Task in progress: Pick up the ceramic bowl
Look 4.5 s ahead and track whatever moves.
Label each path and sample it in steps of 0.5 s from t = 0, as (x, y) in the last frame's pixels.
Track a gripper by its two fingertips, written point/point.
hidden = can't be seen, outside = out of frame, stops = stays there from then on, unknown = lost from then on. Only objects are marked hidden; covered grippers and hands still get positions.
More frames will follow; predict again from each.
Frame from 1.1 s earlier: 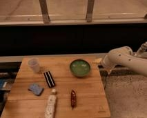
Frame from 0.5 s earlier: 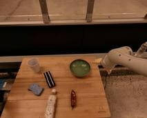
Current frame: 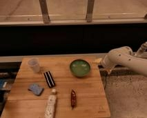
green ceramic bowl: (80, 68) (80, 68) (80, 68) (80, 68) (80, 68) (80, 68) (80, 68) (80, 68) (76, 67) (75, 68)
robot's right gripper: (94, 63)/(107, 72) (94, 63)/(107, 72) (94, 63)/(107, 72) (84, 65)/(98, 71) (79, 69)/(93, 74) (80, 69)/(93, 74) (79, 69)/(92, 74) (79, 70)/(88, 73) (83, 72)/(84, 73) (83, 67)/(84, 68)

